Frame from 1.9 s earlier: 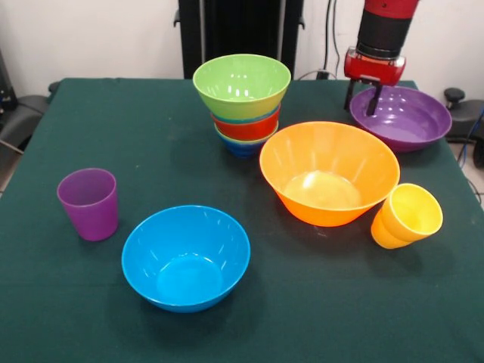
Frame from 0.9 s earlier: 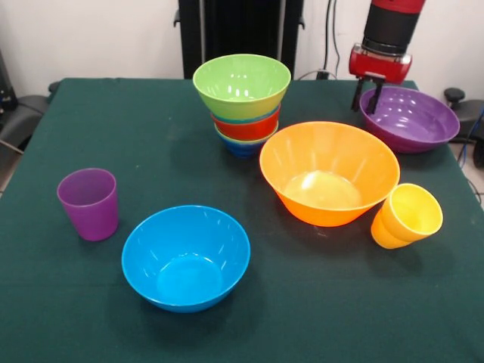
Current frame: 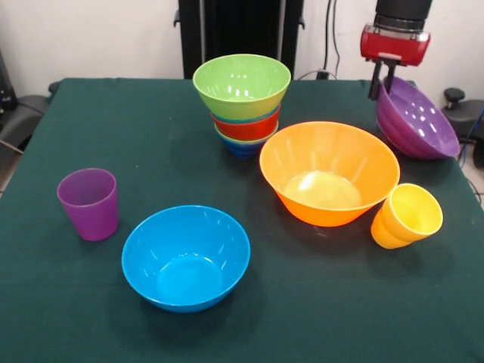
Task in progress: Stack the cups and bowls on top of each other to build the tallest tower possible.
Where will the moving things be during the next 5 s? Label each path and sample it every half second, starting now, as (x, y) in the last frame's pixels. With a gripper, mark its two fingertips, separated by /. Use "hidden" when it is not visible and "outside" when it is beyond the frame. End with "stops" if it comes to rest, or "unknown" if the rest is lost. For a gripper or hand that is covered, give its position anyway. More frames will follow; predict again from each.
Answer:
purple bowl: (417, 119) (414, 110) (421, 95) (431, 78) (442, 52) (436, 39) (430, 29) (415, 27) (400, 23) (389, 20) (371, 18)
gripper: (378, 104)/(377, 103) (378, 95)/(378, 95) (375, 83)/(375, 83) (383, 63)/(383, 63) (394, 39)/(394, 39) (388, 20)/(388, 20) (380, 14)/(380, 14) (369, 12)/(369, 12) (349, 12)/(349, 12) (336, 8)/(336, 8) (320, 5)/(320, 5)

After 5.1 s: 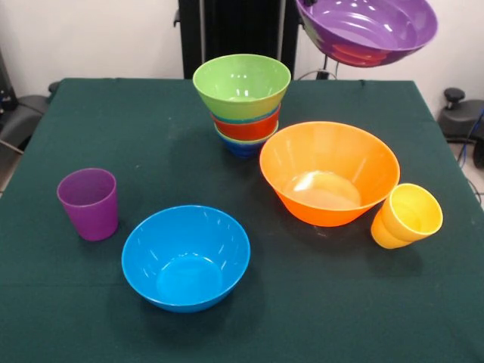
purple bowl: (366, 18) (342, 20) (323, 23) (306, 20) (288, 19) (277, 24) (272, 32) (263, 38) (257, 43) (259, 49) (260, 54)
gripper: (309, 5)/(309, 5) (289, 8)/(289, 8) (272, 12)/(272, 12) (255, 10)/(255, 10) (237, 6)/(237, 6) (226, 14)/(226, 14) (222, 23)/(222, 23) (213, 28)/(213, 28) (207, 36)/(207, 36) (212, 45)/(212, 45) (215, 52)/(215, 52)

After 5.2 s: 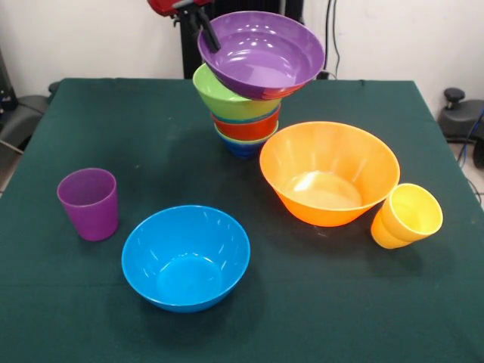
purple bowl: (261, 55) (255, 56) (251, 57) (250, 58) (249, 55) (252, 50) (251, 55) (252, 60) (255, 63) (258, 63) (259, 64)
gripper: (214, 53)/(214, 53) (207, 53)/(207, 53) (207, 56)/(207, 56) (207, 59)/(207, 59) (207, 56)/(207, 56) (211, 51)/(211, 51) (210, 58)/(210, 58) (211, 64)/(211, 64) (215, 65)/(215, 65) (220, 68)/(220, 68) (221, 70)/(221, 70)

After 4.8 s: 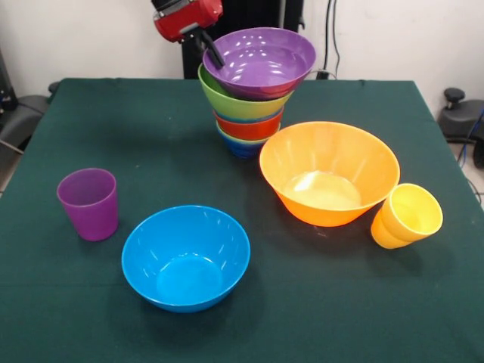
purple bowl: (259, 64) (259, 64) (256, 66) (248, 66) (246, 66) (247, 67) (248, 67) (245, 65) (237, 62) (238, 62) (241, 65)
gripper: (221, 69)/(221, 69) (220, 70)/(220, 70) (215, 69)/(215, 69) (207, 69)/(207, 69) (205, 69)/(205, 69) (207, 69)/(207, 69) (208, 70)/(208, 70) (215, 67)/(200, 73) (216, 67)/(195, 75) (218, 68)/(197, 76) (215, 65)/(193, 73)

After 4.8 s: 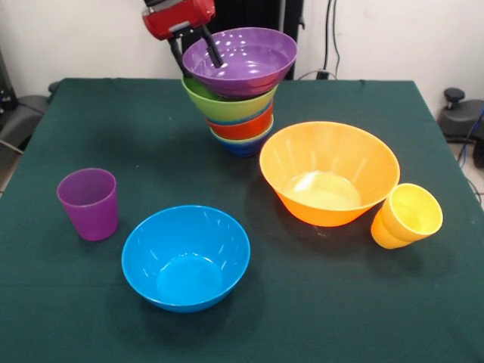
gripper: (220, 68)/(198, 76) (210, 62)/(187, 69) (214, 61)/(190, 67) (213, 56)/(190, 62) (216, 53)/(192, 60) (230, 59)/(205, 66) (226, 70)/(202, 76) (226, 71)/(202, 78) (222, 64)/(198, 70) (220, 53)/(195, 59) (225, 56)/(197, 60)

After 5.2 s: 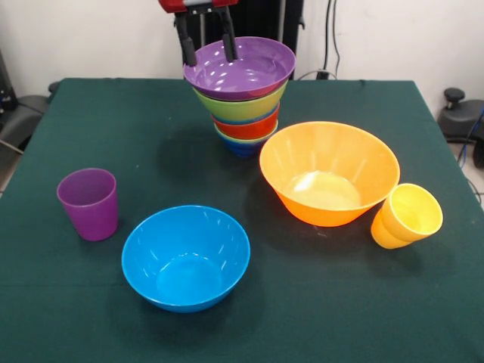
gripper: (230, 61)/(201, 65) (225, 78)/(192, 80) (220, 105)/(183, 106) (219, 147)/(182, 146) (228, 174)/(194, 174) (252, 188)/(218, 187) (275, 193)/(240, 192) (277, 203)/(241, 201) (267, 226)/(233, 222) (242, 247)/(208, 241) (246, 264)/(215, 259)

